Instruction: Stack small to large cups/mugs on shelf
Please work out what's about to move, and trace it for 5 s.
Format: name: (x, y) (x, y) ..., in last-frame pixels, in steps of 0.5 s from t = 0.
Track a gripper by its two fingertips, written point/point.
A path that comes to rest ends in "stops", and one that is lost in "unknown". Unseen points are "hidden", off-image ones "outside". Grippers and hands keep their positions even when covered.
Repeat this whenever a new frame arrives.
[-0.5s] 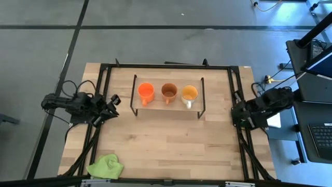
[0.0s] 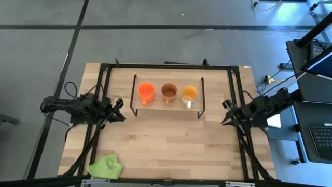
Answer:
robot's left gripper: (126, 119)/(125, 120) (125, 126)/(124, 127) (131, 125)/(130, 126) (130, 121)/(130, 121) (133, 115)/(133, 116) stops
robot's right gripper: (222, 125)/(221, 124) (217, 126)/(217, 124) (213, 126)/(212, 124) stops

